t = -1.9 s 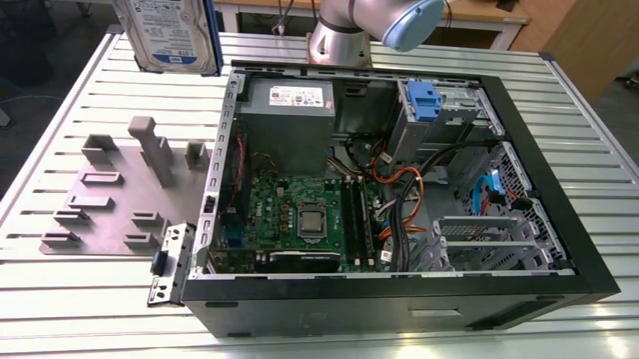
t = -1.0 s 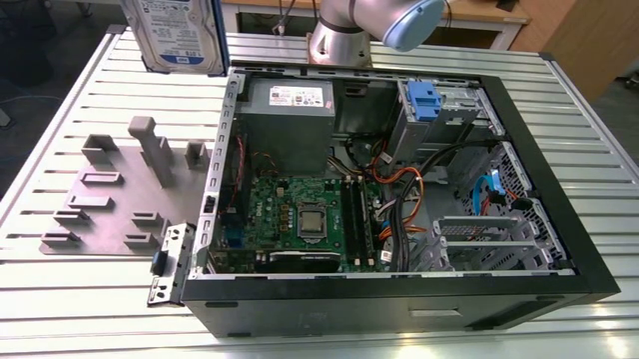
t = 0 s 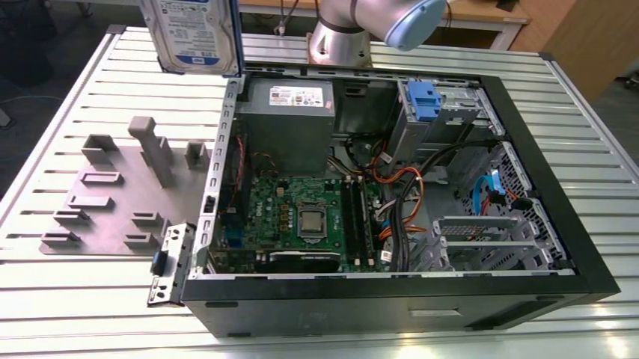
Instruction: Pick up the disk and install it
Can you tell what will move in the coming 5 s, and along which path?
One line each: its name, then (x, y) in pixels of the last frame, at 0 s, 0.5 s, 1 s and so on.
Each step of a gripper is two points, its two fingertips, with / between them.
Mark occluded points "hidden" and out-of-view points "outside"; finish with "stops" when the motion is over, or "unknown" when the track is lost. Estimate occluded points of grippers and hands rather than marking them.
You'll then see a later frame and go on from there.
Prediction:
hard disk in blue caddy: (190, 21) (195, 21) (197, 21) (198, 21) (201, 21) stops

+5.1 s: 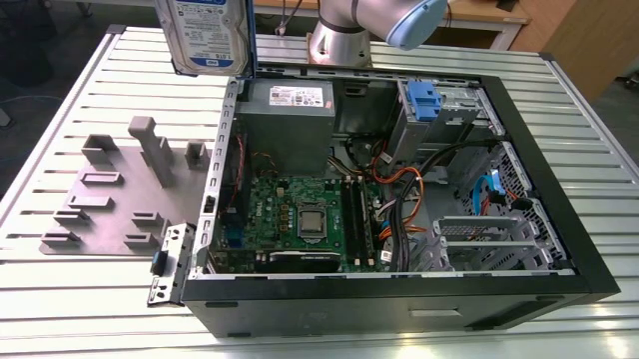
hard disk in blue caddy: (206, 22) (209, 22) (214, 22) (222, 23) (232, 23) (237, 23) (241, 23) (244, 23) stops

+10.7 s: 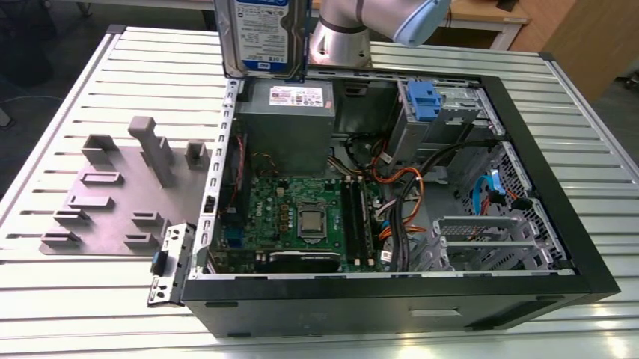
hard disk in blue caddy: (263, 24) (264, 24) (266, 24) (268, 24) (269, 24) (271, 24) (272, 25) (275, 26) (278, 27) (282, 29) (283, 31)
gripper: outside outside outside outside outside outside outside outside outside outside outside/(285, 1)

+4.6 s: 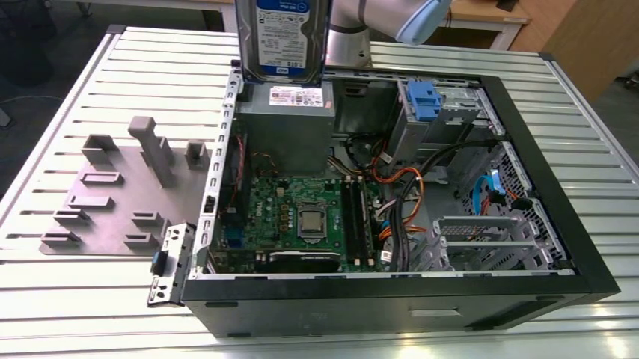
hard disk in blue caddy: (283, 29) (283, 31) (284, 33) (285, 34) (285, 34) (285, 35) (286, 38) (287, 45) (290, 50) (294, 54) (297, 59)
gripper: outside outside/(285, 2) outside/(285, 5) outside/(287, 5) outside/(287, 5) outside/(287, 6) outside/(288, 10) (291, 3)/(290, 16) (293, 10)/(292, 23) (295, 17)/(293, 31) (300, 20)/(299, 34)

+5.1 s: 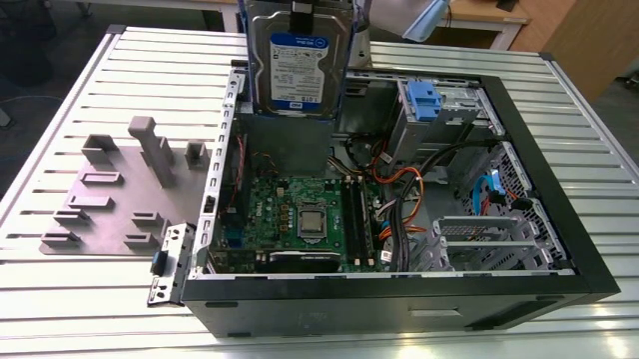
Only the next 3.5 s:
hard disk in blue caddy: (298, 60) (317, 61) (336, 61) (356, 62) (374, 63) (389, 64) (398, 66) (402, 70)
gripper: (302, 21)/(301, 34) (319, 22)/(319, 35) (339, 23)/(339, 36) (359, 24)/(360, 38) (379, 25)/(381, 39) (397, 26)/(400, 40) (405, 27)/(408, 40) (409, 31)/(412, 44)

